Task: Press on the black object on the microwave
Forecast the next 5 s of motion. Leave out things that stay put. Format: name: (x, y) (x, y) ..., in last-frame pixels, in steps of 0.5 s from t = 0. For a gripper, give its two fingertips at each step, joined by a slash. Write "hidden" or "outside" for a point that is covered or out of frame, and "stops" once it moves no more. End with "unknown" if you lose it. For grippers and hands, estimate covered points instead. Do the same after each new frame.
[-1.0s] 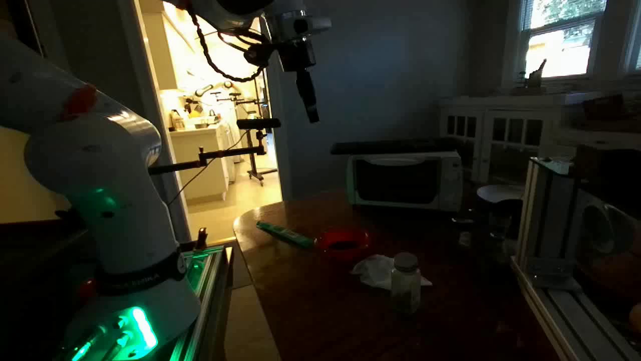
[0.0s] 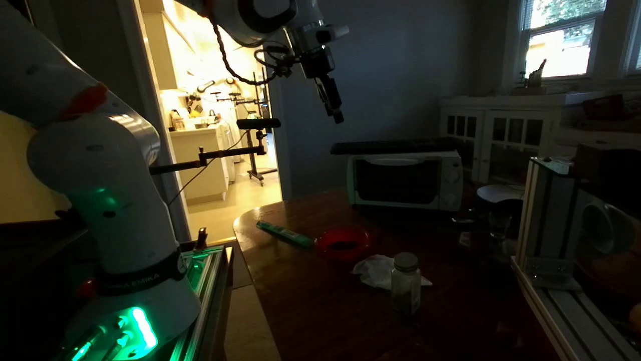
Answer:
black robot gripper: (340, 122)/(330, 115) (369, 126)/(353, 119) (394, 119)/(375, 116) (410, 117)/(388, 115) (413, 118)/(391, 117) (413, 121)/(394, 120) (409, 126)/(398, 123) (404, 132)/(402, 127) (403, 137)/(404, 131) (403, 142)/(406, 136) (404, 146)/(407, 140)

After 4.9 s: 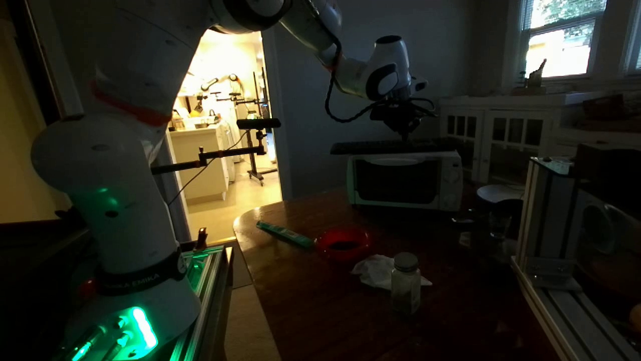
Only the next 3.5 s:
black robot gripper: (404, 145)/(407, 139) (405, 149)/(408, 142) (406, 150)/(409, 143) (406, 150)/(409, 143) (410, 141)/(410, 135) (408, 123)/(419, 121) (392, 113)/(418, 108) (382, 111)/(411, 106)

